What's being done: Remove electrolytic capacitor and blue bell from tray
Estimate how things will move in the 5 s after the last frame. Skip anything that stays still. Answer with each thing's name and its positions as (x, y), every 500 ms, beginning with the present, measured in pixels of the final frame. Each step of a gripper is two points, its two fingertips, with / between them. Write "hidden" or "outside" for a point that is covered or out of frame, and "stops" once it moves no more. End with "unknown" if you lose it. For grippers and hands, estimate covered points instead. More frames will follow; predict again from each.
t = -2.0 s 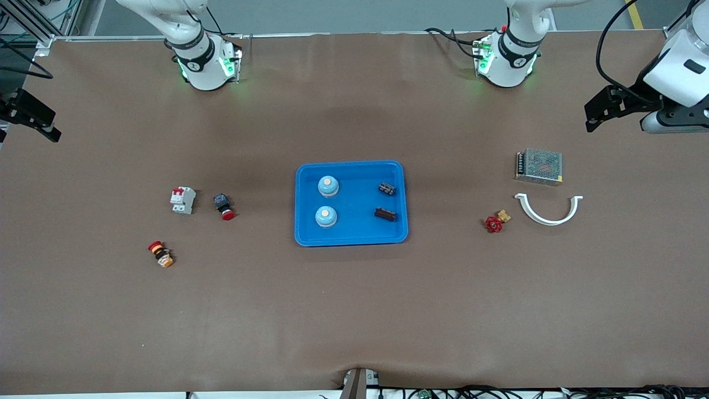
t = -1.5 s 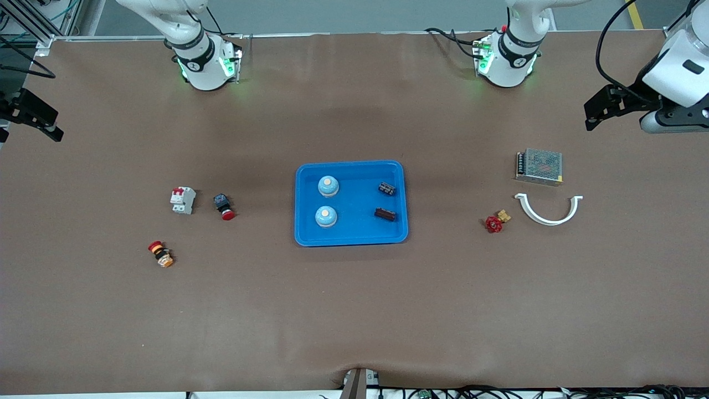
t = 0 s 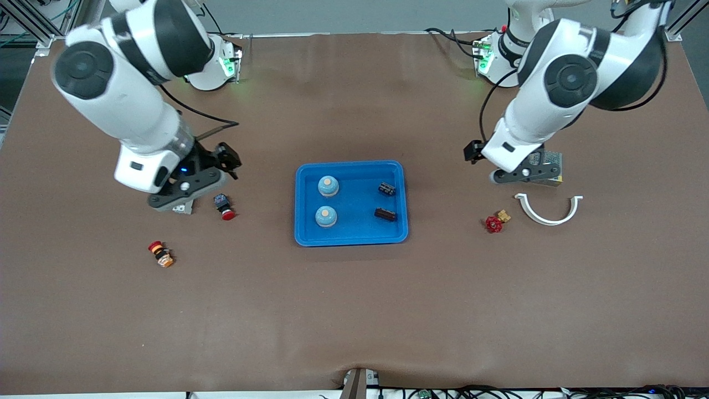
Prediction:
robot's left gripper: (473, 161)/(509, 157) (430, 168)/(461, 159) (394, 177)/(418, 160) (381, 189)/(397, 169) (379, 198)/(390, 179) (383, 195)/(387, 186) (383, 200)/(387, 191) (395, 204)/(401, 195) (433, 213)/(441, 205) (484, 216)/(492, 208) (521, 216)/(531, 210)
robot's right gripper: (197, 194)/(235, 177) (248, 200)/(285, 190) (282, 197)/(316, 194) (294, 192)/(325, 189) (303, 192)/(333, 188) (310, 192)/(339, 187) (312, 189)/(340, 184) (318, 187)/(345, 182) stops

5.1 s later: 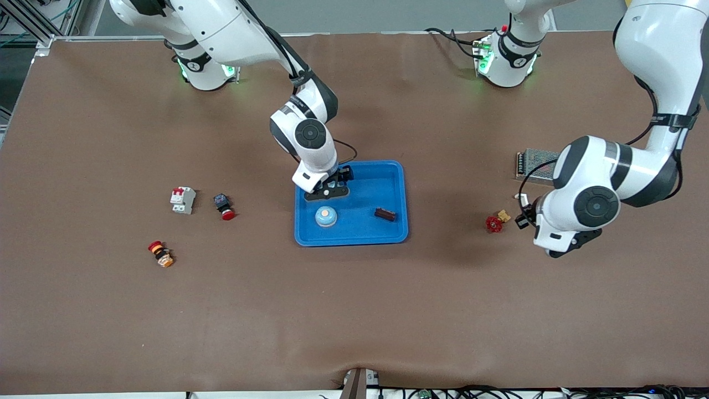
blue bell: hidden hidden hidden hidden hidden (260, 191) (193, 204) (153, 211) (144, 215) (136, 217) (136, 217)
robot's left gripper: (526, 215)/(536, 209) (547, 213)/(558, 208) (553, 211)/(564, 208) (545, 205)/(556, 202) (547, 204)/(558, 202) (537, 208)/(565, 204) (533, 209)/(567, 203) (501, 217)/(532, 205) (472, 224)/(500, 210) (430, 230)/(455, 212) (406, 231)/(428, 210)
robot's right gripper: (317, 187)/(344, 183) (316, 187)/(343, 183) (316, 187)/(343, 183) (320, 187)/(339, 184) (313, 184)/(332, 181) (246, 188)/(268, 181) (180, 209)/(199, 195) (123, 223)/(140, 207) (117, 225)/(132, 209) (129, 225)/(142, 210) (128, 227)/(144, 208)

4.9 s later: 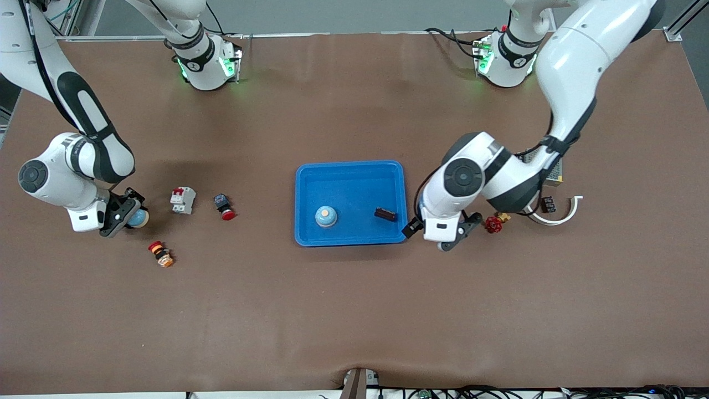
robot's left gripper: (412, 231)/(435, 211) (390, 231)/(409, 208) (382, 228)/(397, 204) (379, 224)/(391, 199) (381, 220)/(387, 206) (381, 220)/(385, 212) (389, 225)/(393, 216) (429, 227)/(435, 218) (482, 223)/(490, 217) (522, 224)/(532, 220) (554, 226)/(565, 224)
robot's right gripper: (129, 225)/(143, 209) (120, 226)/(138, 202) (102, 216)/(128, 193) (168, 202)/(200, 188) (231, 195)/(265, 189) (285, 194)/(317, 192) (303, 205)/(333, 205) (313, 209)/(342, 209) (312, 212)/(341, 212) (313, 216)/(341, 216) (312, 218)/(340, 218)

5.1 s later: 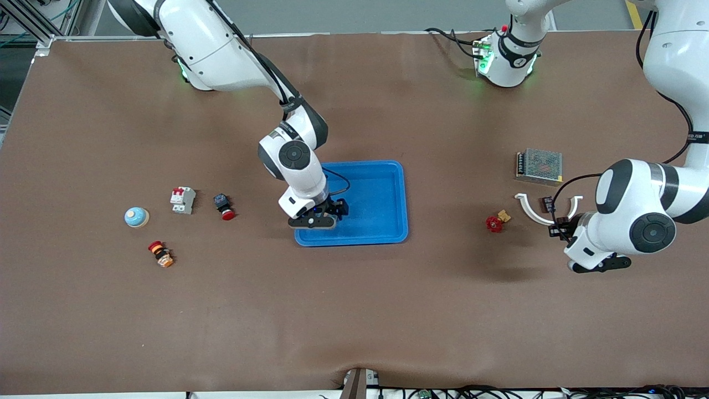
blue bell: (326, 216) hidden hidden hidden hidden hidden hidden hidden (204, 265) stops
robot's left gripper: (557, 227)/(567, 226) (554, 233)/(564, 232) (553, 240)/(563, 239) (551, 238)/(560, 238) (551, 236)/(561, 235) (545, 237)/(562, 235) (541, 245)/(571, 242) (558, 252)/(592, 249) (568, 255)/(602, 249) (579, 252)/(615, 245) (594, 242)/(633, 234)
robot's right gripper: (312, 218)/(340, 218) (317, 220)/(336, 220) (316, 221)/(336, 221) (290, 224)/(312, 220) (239, 246)/(261, 237) (206, 259)/(226, 246) (197, 271)/(214, 255) (194, 274)/(210, 258) (196, 275)/(211, 259) (192, 279)/(214, 256) (195, 267)/(219, 246)

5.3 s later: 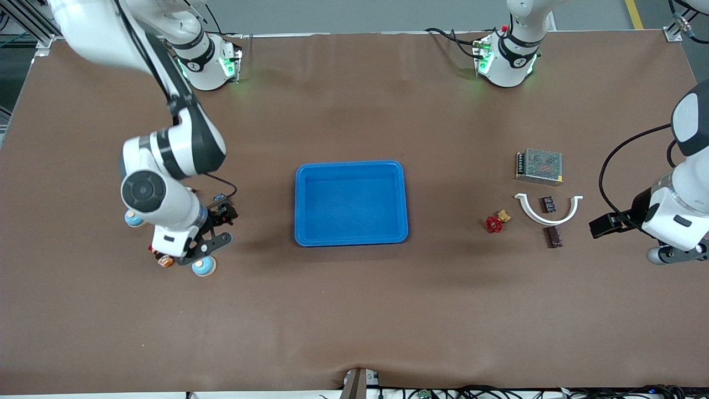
robot's left gripper: (595, 235)/(637, 227) (596, 226)/(640, 218) (596, 206)/(641, 198) (596, 184)/(643, 178) (596, 165)/(644, 161) (607, 159)/(656, 154) (608, 159)/(657, 154) (602, 152)/(651, 148) (586, 140)/(633, 138) (589, 131)/(637, 130) (589, 130)/(638, 128)
robot's right gripper: (198, 240)/(229, 224) (174, 190)/(213, 180) (105, 145)/(153, 140) (36, 137)/(87, 133) (16, 148)/(67, 146) (1, 161)/(54, 160) outside/(49, 168) outside/(49, 168) outside/(50, 168) (9, 170)/(60, 167) (16, 169)/(64, 166)

